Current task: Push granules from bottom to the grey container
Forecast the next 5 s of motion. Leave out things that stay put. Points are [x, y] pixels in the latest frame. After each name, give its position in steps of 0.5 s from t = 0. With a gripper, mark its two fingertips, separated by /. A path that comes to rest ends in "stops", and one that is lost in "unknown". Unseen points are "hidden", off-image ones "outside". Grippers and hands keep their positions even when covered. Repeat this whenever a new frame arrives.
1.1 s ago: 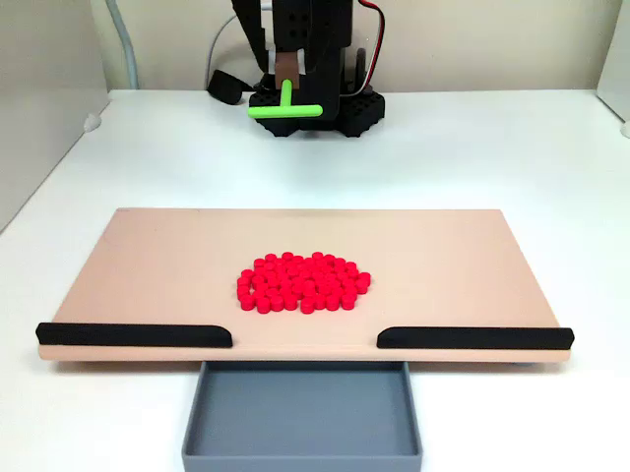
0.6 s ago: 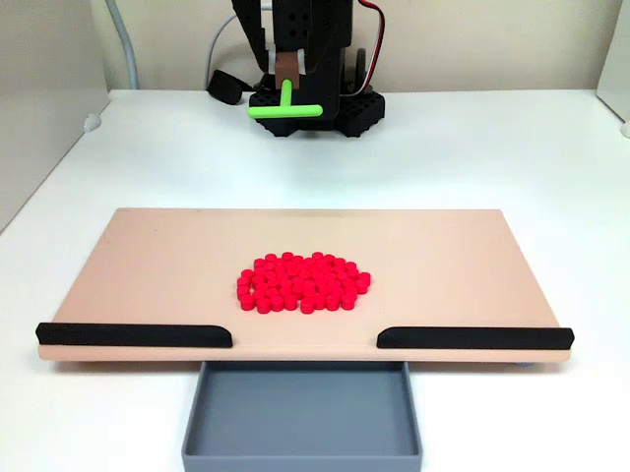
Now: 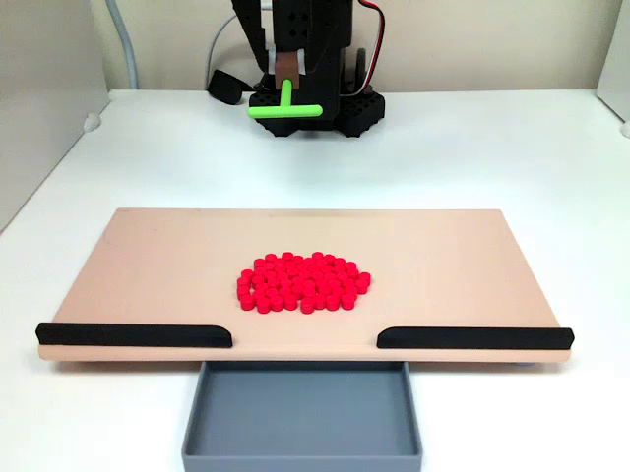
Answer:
green T-shaped pusher with brown handle: [285, 92] [285, 86] [286, 86] [287, 86] [290, 83] [288, 90] [289, 122] [294, 166] [299, 209] [301, 231] [300, 238]
black robot gripper: [271, 72]/[302, 72] [271, 67]/[302, 67] [272, 67]/[303, 67] [272, 67]/[304, 67] [275, 65]/[307, 65] [274, 71]/[304, 71] [275, 102]/[304, 102] [280, 144]/[310, 144] [284, 187]/[315, 187] [286, 208]/[317, 208] [285, 217]/[316, 217]

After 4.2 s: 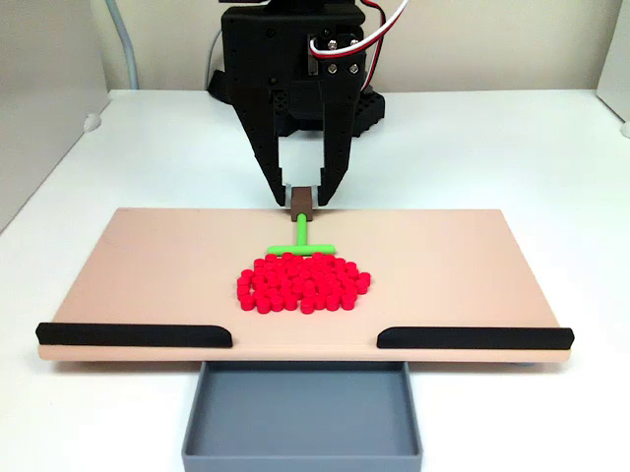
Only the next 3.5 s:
green T-shaped pusher with brown handle: [301, 226] [301, 234] [300, 241] [299, 249] [300, 184] [302, 125] [304, 85] [303, 85]
pile of red granules: [302, 282] [302, 287] [302, 291] [301, 296] stops
black robot gripper: [286, 204]/[317, 204] [285, 212]/[316, 212] [284, 220]/[316, 220] [283, 228]/[315, 228] [284, 164]/[316, 164] [286, 107]/[317, 107] [288, 69]/[319, 69] [287, 69]/[319, 69]

